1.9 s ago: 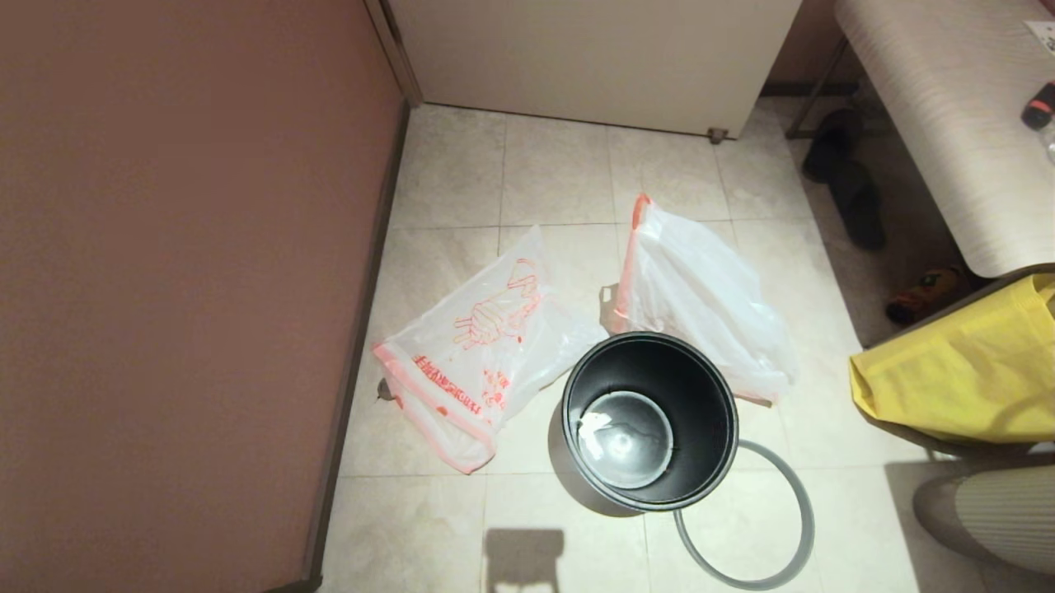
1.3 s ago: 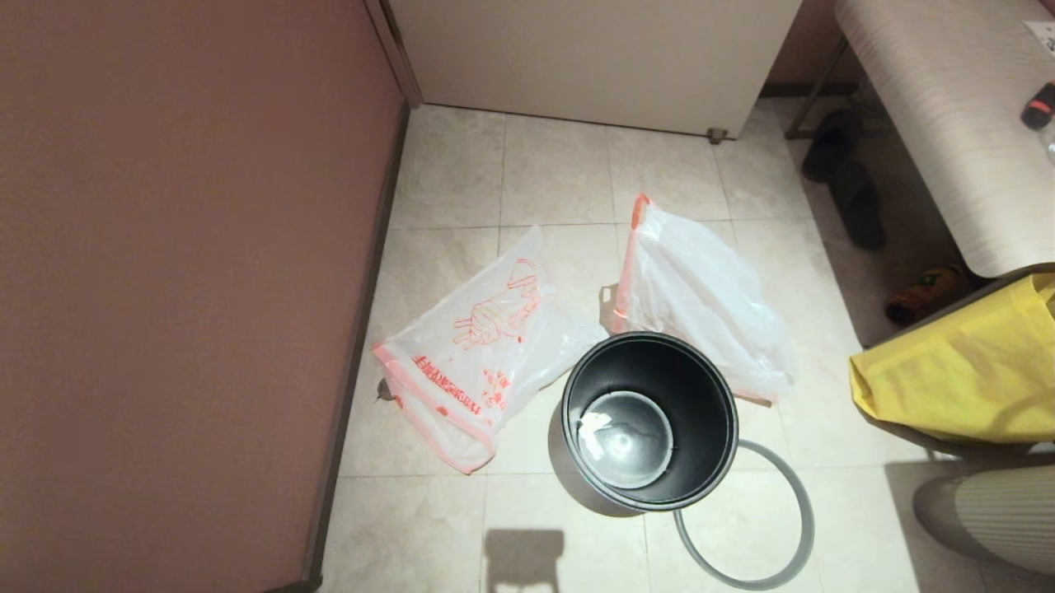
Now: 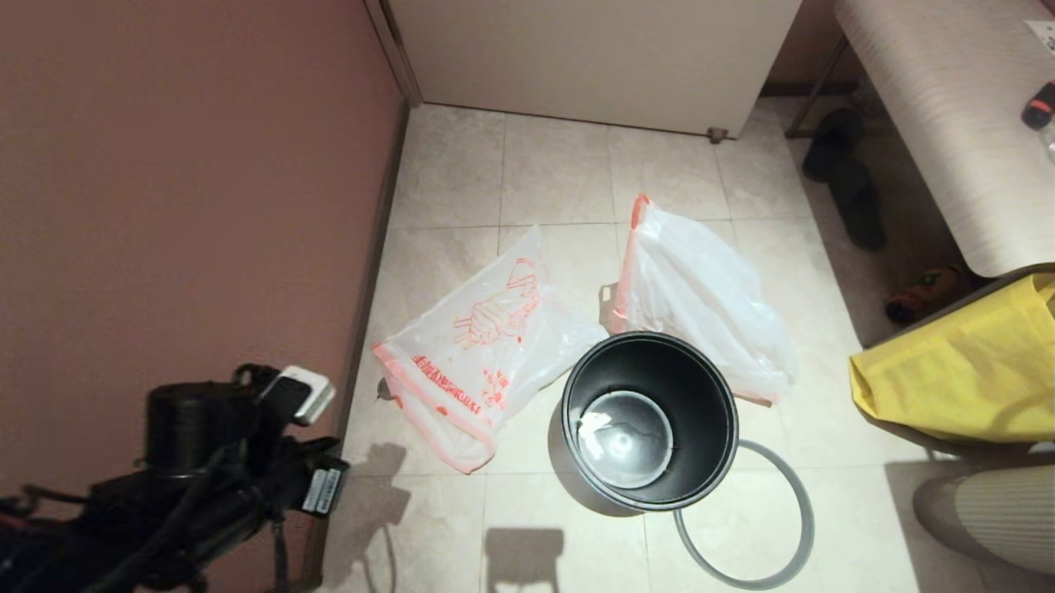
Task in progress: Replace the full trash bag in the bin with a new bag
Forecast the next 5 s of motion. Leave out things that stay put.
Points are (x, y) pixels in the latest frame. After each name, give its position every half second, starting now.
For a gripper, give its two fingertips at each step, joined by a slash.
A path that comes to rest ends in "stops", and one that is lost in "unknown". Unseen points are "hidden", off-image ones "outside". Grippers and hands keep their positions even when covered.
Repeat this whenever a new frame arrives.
white trash bag with red print: (481, 349) (481, 349) (481, 349) (481, 349) (482, 347) (482, 345) (483, 343) (484, 343) (471, 345) (433, 338) (382, 299)
robot's left gripper: (329, 443)/(331, 443) (411, 387)/(412, 388) (453, 419)/(454, 420) (452, 421)/(471, 446) (448, 404)/(474, 437) (456, 389)/(486, 421) (468, 400)/(477, 409) (460, 397)/(460, 398) (420, 343)/(421, 343) (370, 261)/(371, 262) (294, 163)/(296, 164)

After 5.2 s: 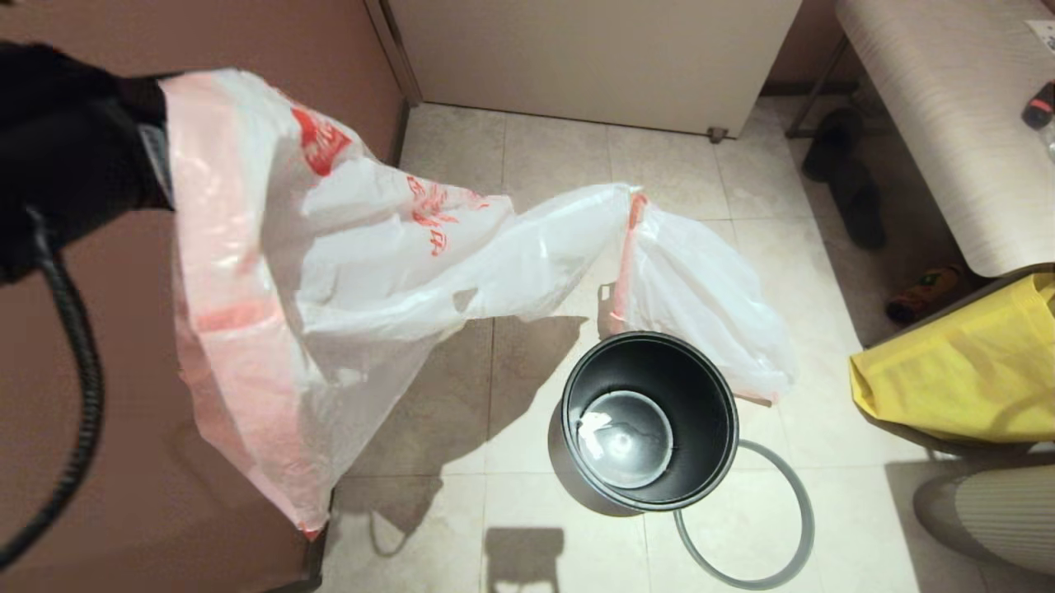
white trash bag with red print: (354, 273) (287, 247) (338, 288) (526, 356) (620, 372) (649, 402) (624, 407) (581, 409) (574, 442) (622, 481) (652, 467)
robot's left gripper: (245, 86)/(248, 87) (148, 13)/(150, 14) (361, 85)/(364, 86) (570, 89)/(574, 91) (672, 114)/(676, 115) (685, 227)/(688, 229) (633, 153)/(636, 155) (644, 191)/(649, 193) (705, 228)/(710, 230) (751, 251)/(756, 254) (684, 233)/(688, 235)
robot's right gripper: outside outside outside outside outside outside outside (941, 227)/(942, 228) (813, 191)/(815, 192) (727, 243)/(729, 244) (692, 345)/(693, 346)

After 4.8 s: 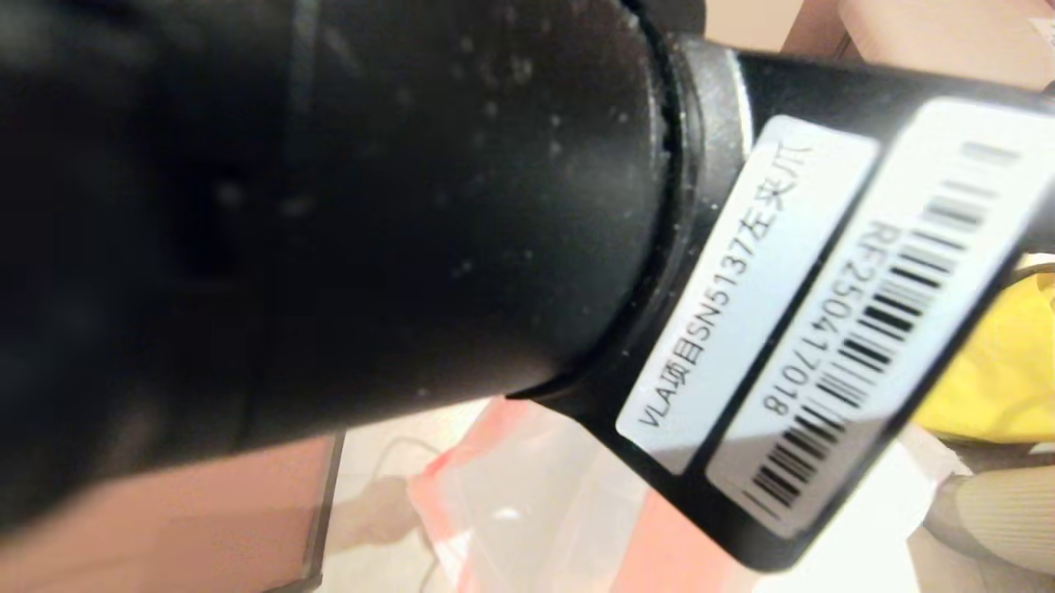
white trash bag with red print: (659, 486) (641, 440) (616, 429) (591, 422) (568, 415) (558, 417) (549, 419) (556, 409) (569, 382) (570, 363) (573, 356)
robot's left gripper: (734, 244)/(739, 246) (614, 230)/(617, 231) (574, 221)/(577, 222) (548, 245)/(550, 246) (526, 264)/(529, 265) (507, 264)/(509, 265) (505, 263)/(507, 264) (555, 227)/(557, 227) (575, 209)/(577, 210) (566, 181)/(568, 181) (571, 189)/(572, 189)
robot's right gripper: (689, 298)/(690, 299) (707, 390)/(709, 391) (684, 352)/(686, 352) (692, 307)/(693, 308) (722, 347)/(723, 348) (696, 397)/(698, 397) (668, 413)/(670, 413) (689, 354)/(690, 355) (794, 409)/(796, 410) (815, 460)/(817, 461) (762, 470)/(764, 471)

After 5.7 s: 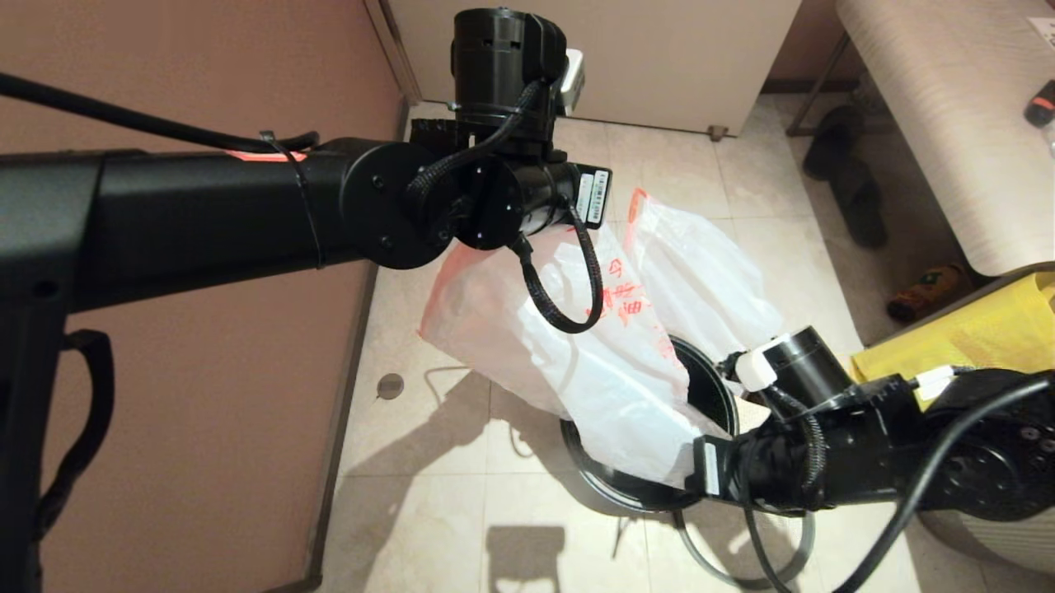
white trash bag with red print: (577, 346) (586, 356) (594, 366) (612, 376) (625, 375) (632, 360) (635, 352) (638, 356) (663, 370) (677, 380) (685, 389)
black trash bin: (646, 423) (646, 423) (646, 423) (649, 420) (656, 418) (675, 406) (682, 399) hidden (682, 399) stops
robot's left gripper: (569, 183)/(570, 183) (574, 206)/(575, 206) (617, 240)/(618, 241) (666, 274)/(668, 274) (644, 297)/(645, 298) (656, 325)/(657, 325) (710, 366)/(712, 367) (726, 381)/(745, 389) (758, 395)/(833, 434) (705, 401)/(787, 445) (642, 397)/(729, 433)
robot's right gripper: (689, 480)/(690, 480) (647, 394)/(648, 394) (645, 408)/(646, 408) (651, 402)/(652, 402) (681, 386)/(682, 386) (720, 449)/(721, 450) (782, 452)/(783, 453) (821, 385)/(822, 386) (860, 368)/(861, 369) (860, 396)/(861, 397) (844, 433)/(873, 450)

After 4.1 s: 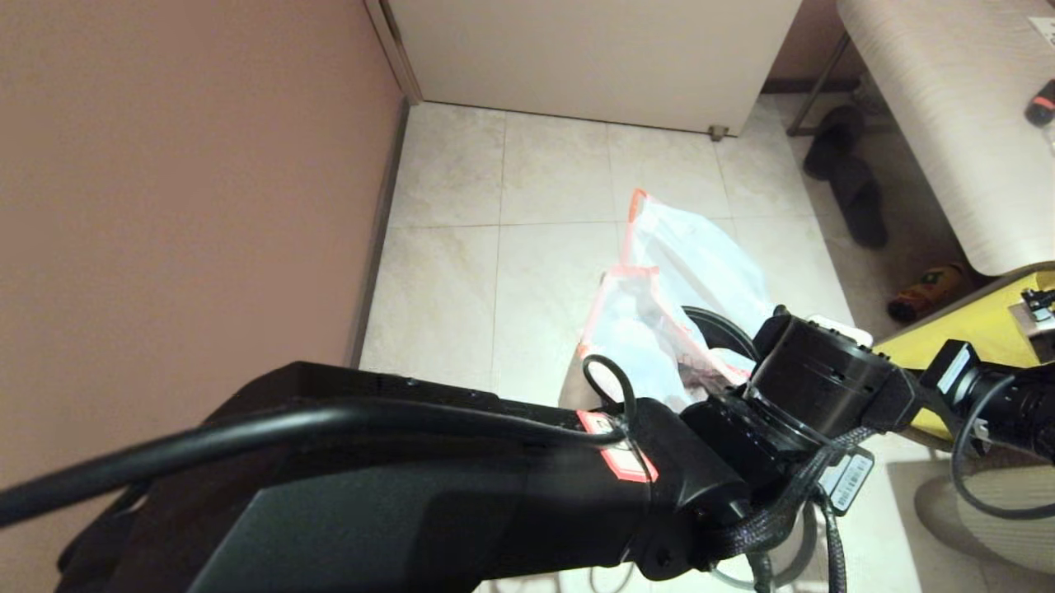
white trash bag with red print: (671, 374) (679, 383) (686, 390) (686, 391) (685, 392) (682, 394) (680, 394) stops
robot's left gripper: (756, 400)/(838, 444) (686, 403)/(769, 444) (622, 400)/(709, 432) (585, 413)/(671, 436) (574, 396)/(661, 406) (576, 398)/(658, 400) (581, 401)/(638, 402) (602, 422)/(603, 422) (578, 430)/(579, 430) (587, 420)/(588, 420) (586, 430)/(588, 430)
robot's right gripper: (868, 373)/(870, 374) (857, 408)/(858, 409) (835, 444)/(875, 465) (797, 469)/(863, 488) (769, 436)/(801, 445) (764, 431)/(766, 431) (765, 424)/(767, 425) (766, 430)/(768, 431) (782, 463)/(783, 463) (765, 457)/(767, 458) (755, 443)/(756, 443)

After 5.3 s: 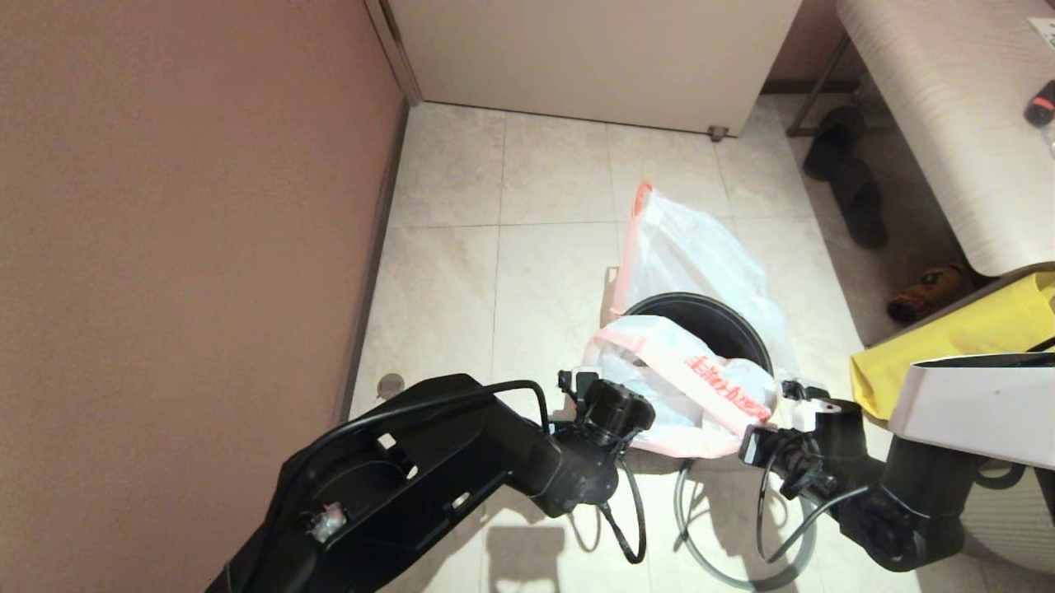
white trash bag with red print: (676, 392) (670, 385) (660, 367) (663, 373) stops
white bag with orange drawstring: (702, 295) (703, 284) (704, 273) stops
black trash bin: (682, 384) (678, 373) (671, 360) stops
robot's left gripper: (580, 418)/(581, 418) (570, 403)/(571, 403) (524, 387)/(525, 387) (533, 387)/(534, 387) (517, 389)/(556, 388) (513, 406)/(574, 407) (528, 383)/(596, 388) (561, 388)/(620, 392) (617, 388)/(620, 388) (633, 385)/(634, 384) (615, 408)/(648, 399)
robot's right gripper: (757, 433)/(758, 433) (757, 417)/(758, 418) (750, 394)/(751, 394) (745, 397)/(746, 397) (746, 403)/(748, 403) (748, 410)/(757, 412) (734, 434)/(776, 437) (740, 449)/(763, 450) (772, 425)/(773, 426) stops

